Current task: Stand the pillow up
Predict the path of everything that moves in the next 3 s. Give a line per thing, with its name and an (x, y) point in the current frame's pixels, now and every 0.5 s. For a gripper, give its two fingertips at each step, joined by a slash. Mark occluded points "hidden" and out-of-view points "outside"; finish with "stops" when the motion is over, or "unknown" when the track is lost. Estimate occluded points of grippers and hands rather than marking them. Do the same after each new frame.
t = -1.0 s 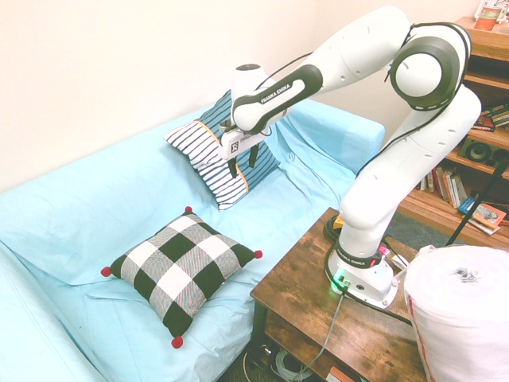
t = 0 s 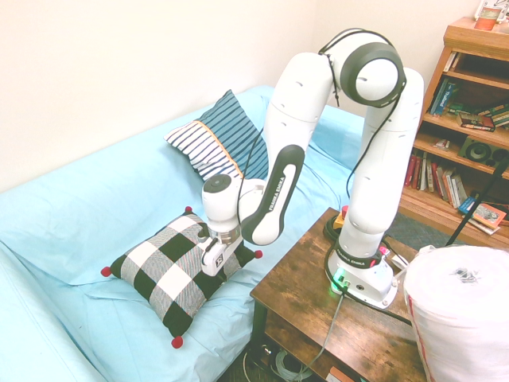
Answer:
black and white checkered pillow: (181, 269) (181, 269) (172, 258) (160, 245) (146, 228) (122, 220) (122, 220)
robot gripper: (225, 281)/(243, 267) (217, 308)/(235, 289) (198, 289)/(216, 270) (176, 257)/(196, 241) (152, 223)/(173, 208) (133, 201)/(154, 188) (155, 205)/(174, 191)

